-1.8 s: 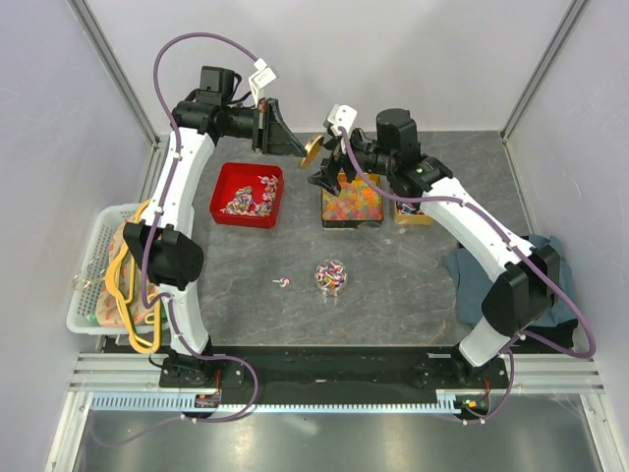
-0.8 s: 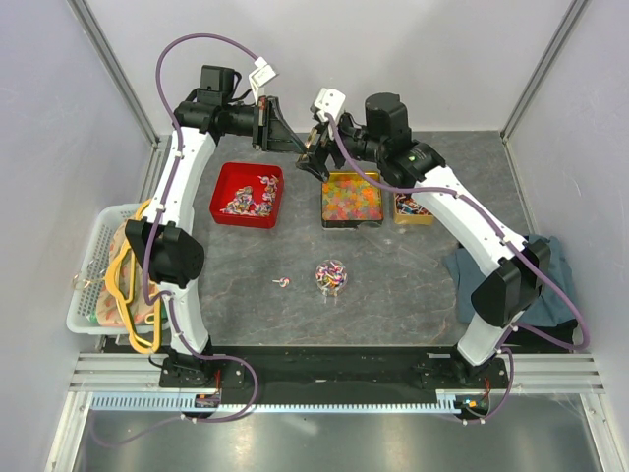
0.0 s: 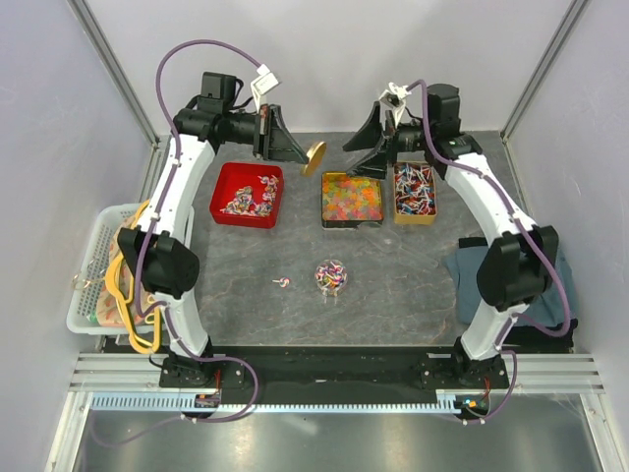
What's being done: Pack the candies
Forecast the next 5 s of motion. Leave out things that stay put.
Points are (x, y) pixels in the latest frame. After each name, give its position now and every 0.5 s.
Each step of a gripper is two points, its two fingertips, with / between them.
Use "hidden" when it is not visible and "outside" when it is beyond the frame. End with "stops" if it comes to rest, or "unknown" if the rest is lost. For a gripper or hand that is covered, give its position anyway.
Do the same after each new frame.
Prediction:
gold jar lid: (313, 159) (334, 186) (334, 180) (336, 184) (337, 186) (335, 183) (332, 168) (333, 167) (334, 170) (334, 172) (334, 176)
robot's left gripper: (309, 161)/(309, 161) (326, 187)/(326, 187) (325, 180)/(325, 180) (327, 182)/(327, 182) (327, 178)/(327, 178) (324, 172)/(318, 177) (320, 183)/(319, 195) (324, 171)/(326, 191) (328, 177)/(329, 185) (330, 182)/(330, 184) (331, 188)/(331, 190)
robot's right gripper: (347, 173)/(344, 149) (345, 177)/(339, 157) (349, 189)/(341, 164) (342, 188)/(334, 166) (340, 182)/(338, 179) (339, 183)/(338, 181) (335, 161)/(335, 159) (336, 161)/(336, 159) (337, 165)/(337, 163) (337, 168)/(337, 166) (346, 169)/(351, 153)

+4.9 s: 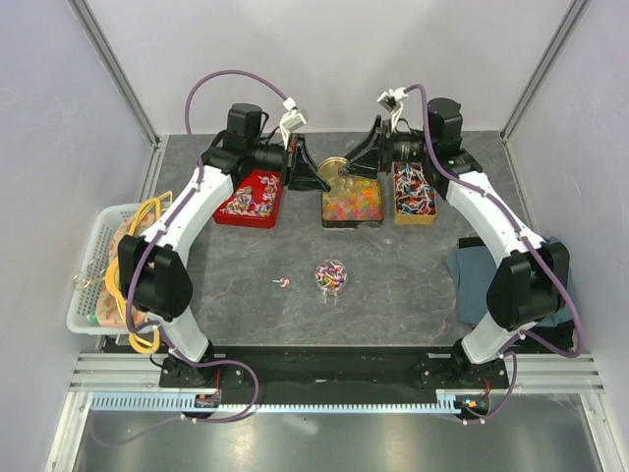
gold jar lid: (334, 176) (335, 175) (336, 173) (336, 175) (337, 176) (337, 177) (337, 177) (337, 183) (336, 205) (334, 247) (330, 269)
robot's left gripper: (331, 186)/(331, 189) (333, 185)/(333, 185) (333, 181)/(333, 181) (333, 183)/(333, 183) (333, 183)/(332, 183) (333, 184)/(332, 184) (333, 183)/(332, 183) (331, 183)/(331, 183) (303, 168)/(301, 168) (278, 209)/(288, 216) (273, 215)/(285, 228)
robot's right gripper: (341, 170)/(343, 160) (350, 182)/(363, 150) (344, 201)/(353, 162) (340, 189)/(351, 150) (336, 193)/(345, 155) (336, 194)/(346, 157) (335, 194)/(344, 159) (335, 194)/(344, 160) (340, 217)/(347, 184) (339, 262)/(339, 232) (340, 290)/(335, 261)

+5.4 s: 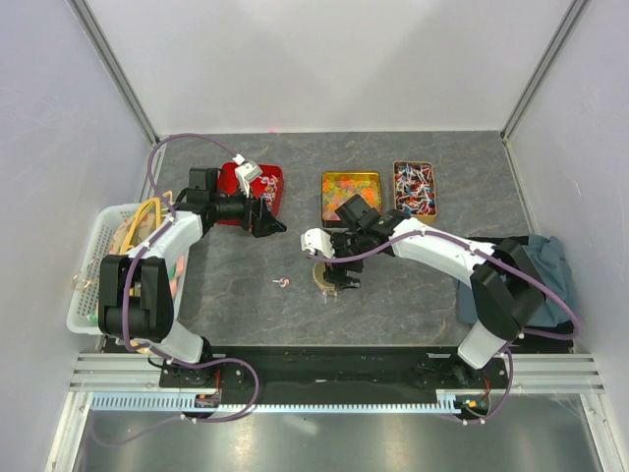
robot's left gripper: (272, 214)/(285, 228) (273, 214)/(285, 228) (273, 215)/(286, 228) (274, 216)/(286, 229) (274, 216)/(286, 229) (275, 217)/(286, 230) (275, 217)/(287, 231) (288, 226)/(296, 242) (304, 246)/(310, 262) (310, 267)/(315, 291) (316, 266)/(324, 294)
robot's right gripper: (336, 287)/(332, 259) (336, 288)/(332, 259) (339, 290)/(334, 262) (338, 289)/(334, 261) (339, 289)/(335, 259) (342, 289)/(339, 259) (338, 278)/(337, 247) (332, 268)/(334, 237) (350, 252)/(357, 224) stops

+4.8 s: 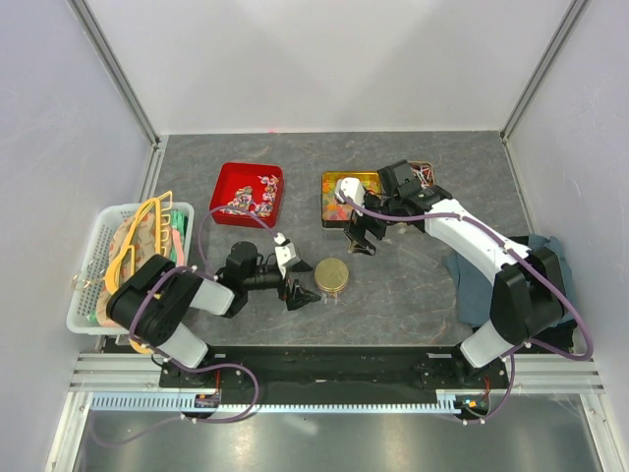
robot's left gripper: (313, 269)/(321, 296) (320, 265)/(330, 292) (330, 270)/(337, 298) (336, 268)/(341, 296) stops
robot's right gripper: (349, 249)/(356, 220) (349, 253)/(354, 225) (347, 264)/(351, 240) (347, 266)/(350, 243) (346, 264)/(349, 245) (341, 259)/(343, 244) (340, 271)/(342, 259) (339, 266)/(340, 256) (344, 262)/(344, 260) (354, 270)/(354, 269) (357, 269)/(357, 265)

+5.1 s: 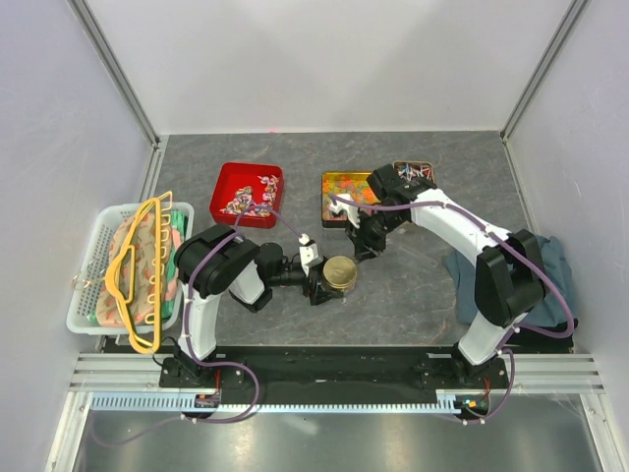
robot's right gripper: (354, 261)/(354, 256) (336, 258)/(336, 252) (335, 258)/(335, 256) (348, 260)/(348, 259) (358, 278)/(358, 277) (337, 249)/(337, 245) (336, 257)/(336, 255) (335, 261)/(335, 259) (332, 253)/(332, 249) (332, 253)/(332, 252) (340, 254)/(340, 254)

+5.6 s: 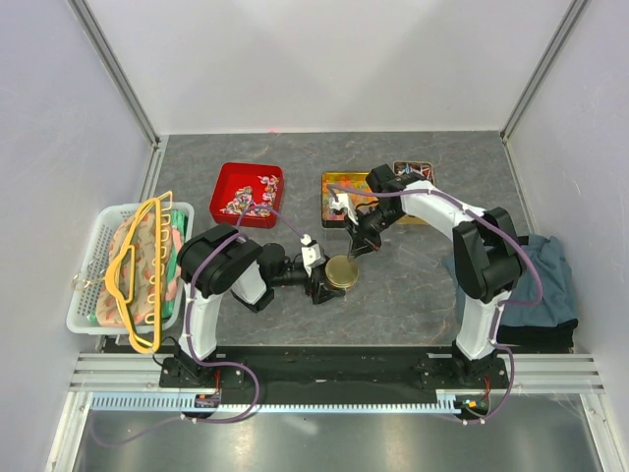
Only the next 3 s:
robot's left gripper: (339, 265)/(345, 290) (338, 263)/(344, 287) (335, 257)/(344, 282) (331, 268)/(338, 295) (323, 266)/(327, 300) (304, 200)/(318, 229) (220, 137)/(249, 157)
robot's right gripper: (349, 259)/(349, 259) (359, 280)/(359, 280) (360, 279)/(360, 278) (359, 262)/(358, 252) (366, 256)/(366, 233) (377, 211)/(392, 185) (427, 149)/(468, 129)

